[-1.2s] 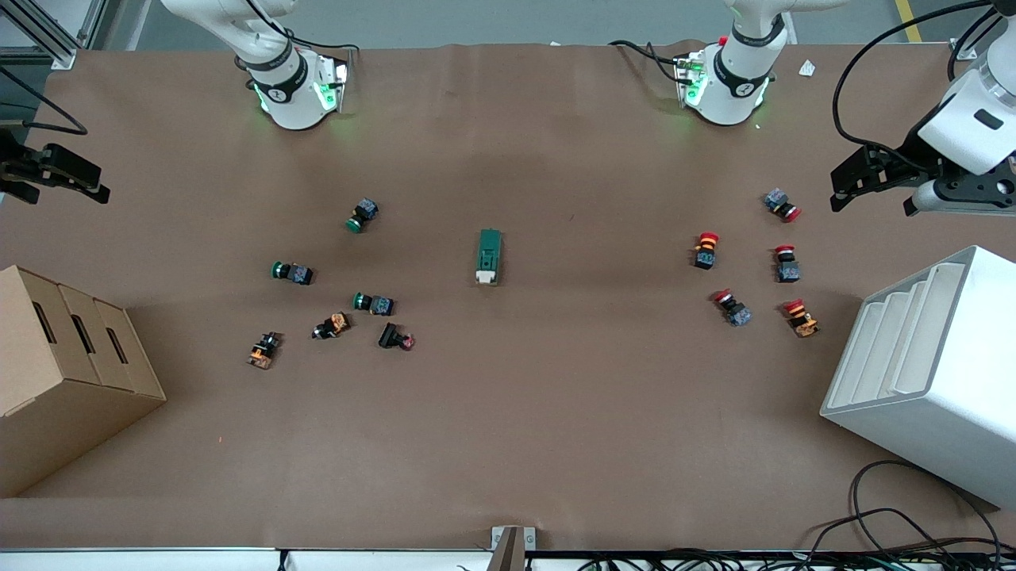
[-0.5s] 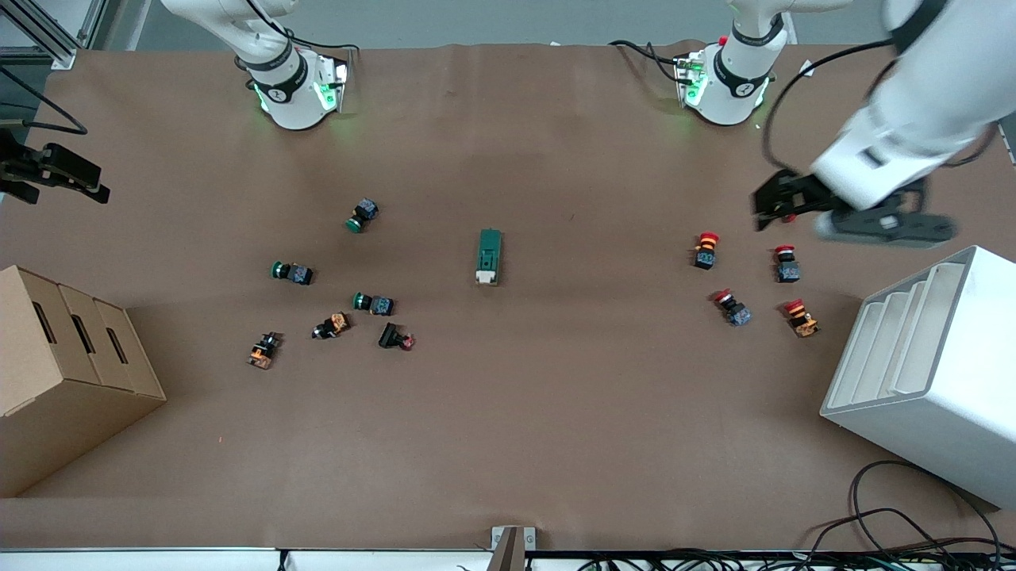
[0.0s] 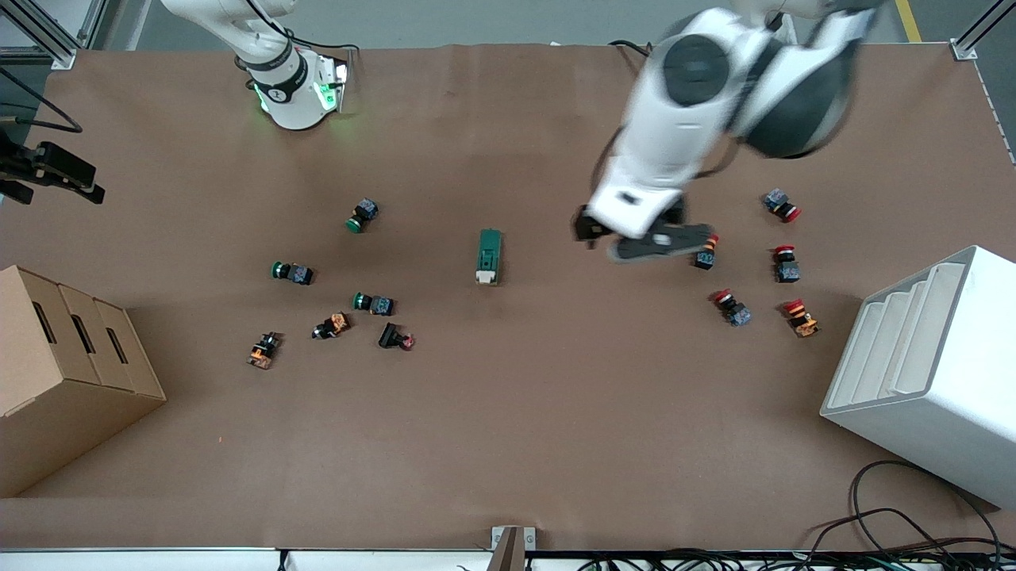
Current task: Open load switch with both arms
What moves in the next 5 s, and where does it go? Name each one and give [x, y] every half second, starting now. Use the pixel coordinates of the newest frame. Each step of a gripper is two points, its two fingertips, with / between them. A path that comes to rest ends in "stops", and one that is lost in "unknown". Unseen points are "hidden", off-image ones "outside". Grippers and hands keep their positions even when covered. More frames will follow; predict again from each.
robot's left gripper: [588, 244]/[642, 234] [501, 239]/[545, 220] [484, 221]/[523, 206] [483, 234]/[521, 227] [473, 237]/[511, 237] stops
robot's right gripper: [33, 198]/[99, 197] [29, 216]/[95, 216] [58, 244]/[118, 246] [71, 246]/[125, 265] [149, 241]/[190, 276] [304, 240]/[329, 285] [427, 264]/[441, 307] [469, 262]/[479, 303] [474, 243]/[485, 282] [470, 214]/[484, 253] [475, 198]/[490, 236]

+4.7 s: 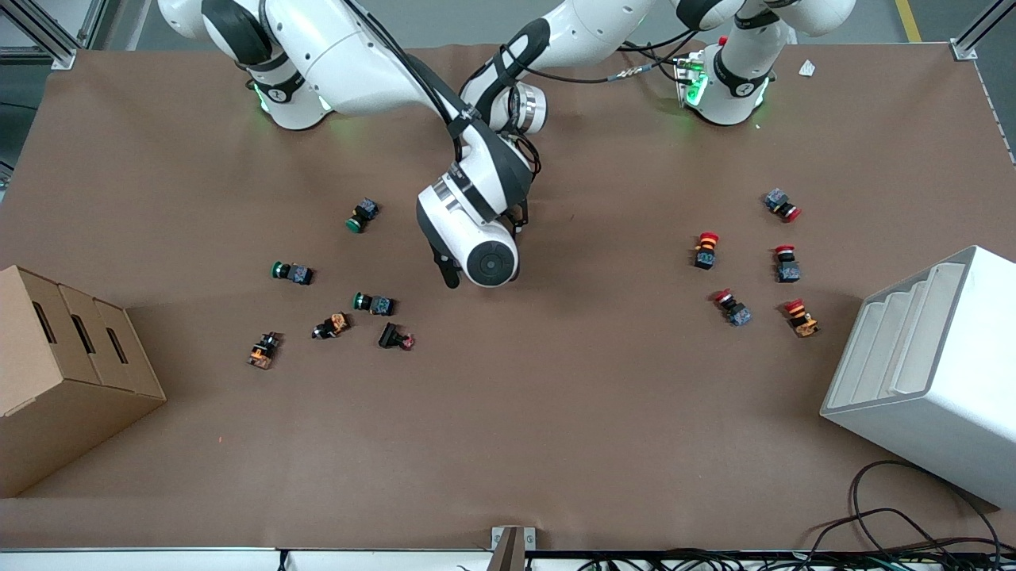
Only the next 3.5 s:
robot's left gripper: [474, 242]/[512, 244] [474, 243]/[512, 244] [474, 244]/[512, 245] [465, 238]/[505, 235] [473, 226]/[520, 215] [596, 243]/[653, 224] [742, 250]/[808, 240] [809, 219]/[878, 219]
robot's right gripper: [474, 207]/[489, 245] [473, 196]/[488, 233] [423, 234]/[450, 269] [257, 313]/[303, 334] [83, 299]/[138, 305] [42, 303]/[104, 309] [54, 305]/[116, 310] [63, 276]/[127, 278]

